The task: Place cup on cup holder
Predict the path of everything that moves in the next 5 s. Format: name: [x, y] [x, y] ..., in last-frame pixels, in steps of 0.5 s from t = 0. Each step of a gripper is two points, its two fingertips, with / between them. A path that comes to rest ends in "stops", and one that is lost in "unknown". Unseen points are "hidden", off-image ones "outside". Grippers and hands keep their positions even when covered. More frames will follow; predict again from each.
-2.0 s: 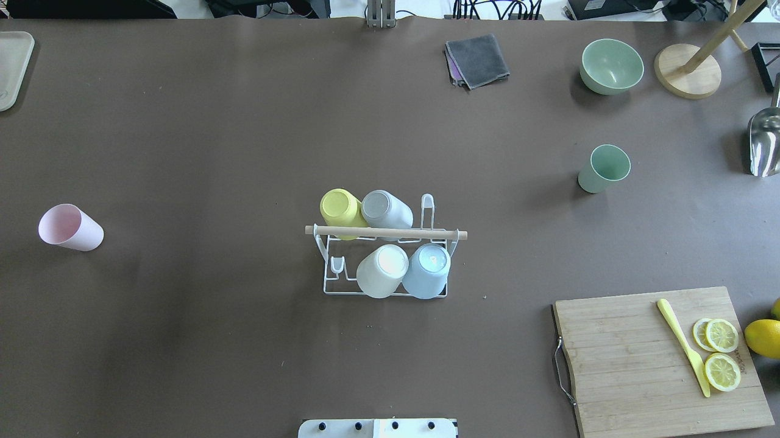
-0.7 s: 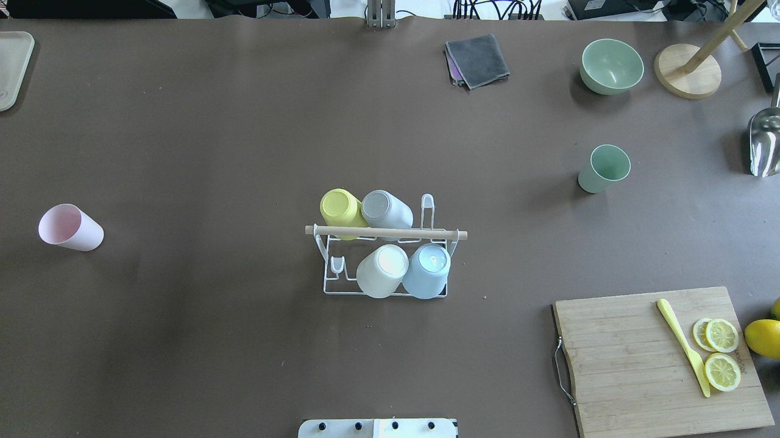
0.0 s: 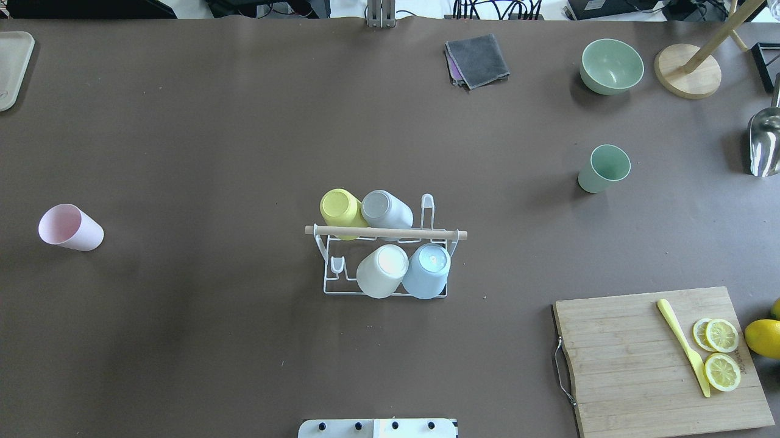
robot's left gripper: outside outside outside outside outside outside outside outside/[25, 149] [21, 151]/[69, 161] [60, 164]/[104, 174] [69, 182]/[112, 193]
robot's right gripper: outside outside outside [763, 175]/outside [707, 175]/[747, 147] [666, 169]/[701, 137] [605, 145]/[637, 113] [563, 157]/[589, 122] [553, 166]/[573, 130] [556, 176]/[568, 139] [565, 184]/[574, 147]

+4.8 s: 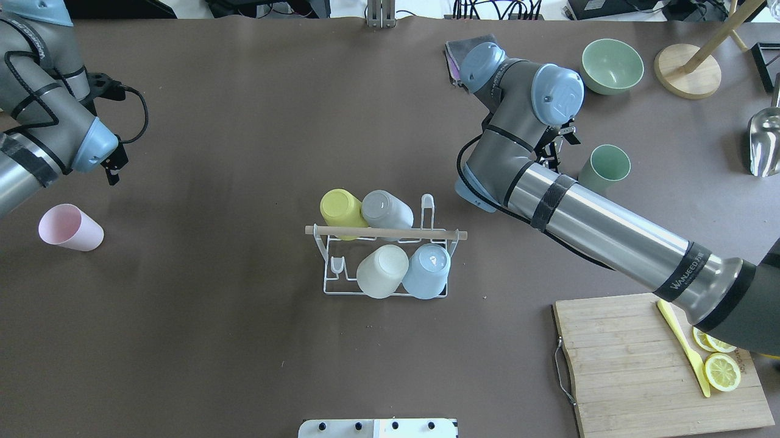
pink cup: [71, 227] [71, 227] [71, 227] [71, 227] [71, 227] [71, 227] [71, 227] [67, 229] [43, 212] [24, 181] [12, 138]
mint green cup: [604, 169] [605, 169] [606, 169] [613, 169] [618, 170] [624, 163] [632, 151] [635, 145] [645, 140] [649, 137] [657, 142]
robot's left gripper: [68, 174]/[111, 184] [71, 191]/[113, 202] [64, 201]/[106, 213] [59, 214]/[100, 223] [58, 222]/[100, 229] [59, 225]/[102, 231] [56, 229]/[99, 235] [61, 235]/[92, 239] [40, 228]/[72, 232] [20, 189]/[51, 194] [7, 139]/[35, 154]
robot's right gripper: [559, 181]/[569, 144] [574, 186]/[581, 149] [586, 191]/[591, 154] [594, 197]/[598, 161] [599, 199]/[603, 164] [605, 193]/[607, 166] [615, 175]/[617, 148] [615, 171]/[621, 144] [626, 163]/[634, 135] [623, 169]/[630, 140] [634, 169]/[639, 138]

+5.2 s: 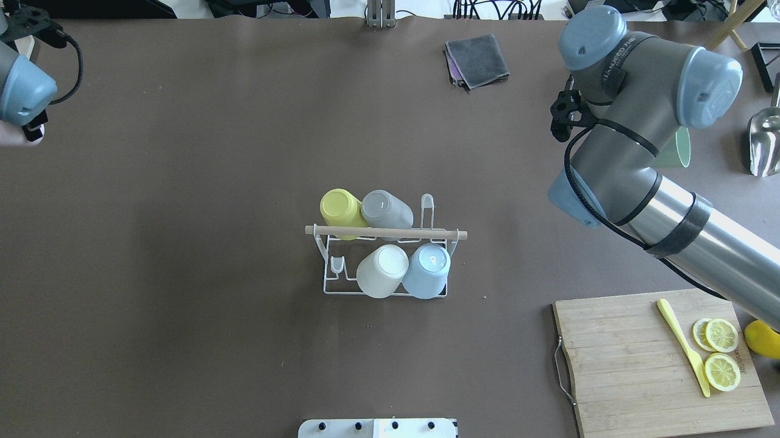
pink cup: [7, 122] [13, 107] [40, 83] [91, 55] [148, 44] [204, 65] [246, 109] [281, 167] [303, 210] [321, 255] [322, 247]
mint green cup: [661, 145] [670, 143] [683, 139] [683, 137] [656, 125] [613, 102] [559, 105] [486, 131] [448, 146] [423, 164] [420, 178]
robot's left gripper: [5, 120]/[32, 138] [9, 87]/[35, 110] [39, 62]/[68, 84] [104, 28]/[131, 50] [154, 16]/[178, 40] [212, 41]/[235, 67] [234, 70]/[261, 92] [275, 135]/[302, 158] [308, 191]/[334, 219] [318, 229]/[344, 258] [314, 220]/[341, 247]
robot's right gripper: [635, 174]/[639, 143] [640, 172]/[645, 141] [668, 169]/[672, 141] [653, 162]/[658, 135] [604, 149]/[607, 118] [578, 114]/[582, 78] [506, 106]/[519, 69] [427, 129]/[446, 95] [403, 138]/[421, 108] [385, 159]/[404, 128] [382, 174]/[400, 143]

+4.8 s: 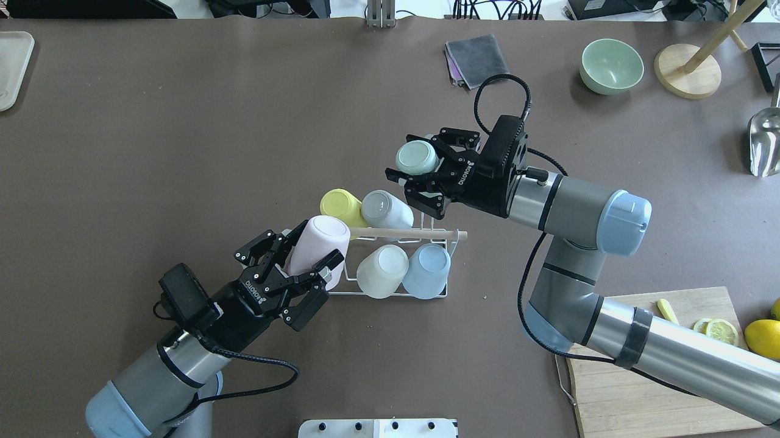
pink cup: [318, 252] [326, 241] [332, 237] [336, 236] [335, 245] [334, 263] stops
mint green cup: [419, 173] [421, 185] [422, 191] [424, 197] [426, 204] [427, 205] hidden hidden hidden [428, 206] [428, 206]
robot's left gripper: [314, 225]/[341, 251] [320, 215]/[348, 240] [331, 209]/[359, 233] [331, 210]/[360, 234] [331, 216]/[359, 239] [319, 214]/[358, 248] [302, 153]/[346, 189] [270, 53]/[313, 95] [185, 33]/[217, 63] [88, 34]/[128, 52] outside/[22, 87]
robot's right gripper: [382, 168]/[401, 137] [384, 181]/[402, 150] [386, 189]/[403, 158] [385, 193]/[402, 162] [383, 202]/[407, 158] [381, 202]/[405, 157] [363, 206]/[390, 160] [350, 244]/[380, 196] [394, 249]/[426, 205] [491, 205]/[527, 172] [598, 206]/[637, 187]

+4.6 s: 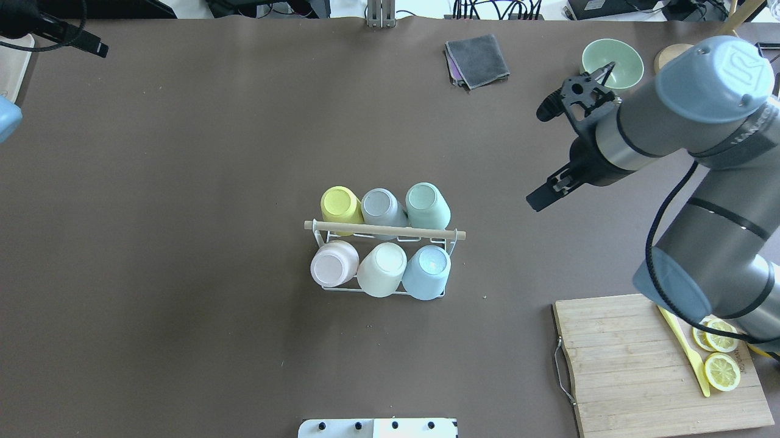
robot's left gripper: [60, 38]/[103, 54] outside outside outside outside outside outside outside outside stops
robot's right gripper: [523, 202]/[560, 173] [627, 199]/[668, 183] [772, 180]/outside outside outside outside stops

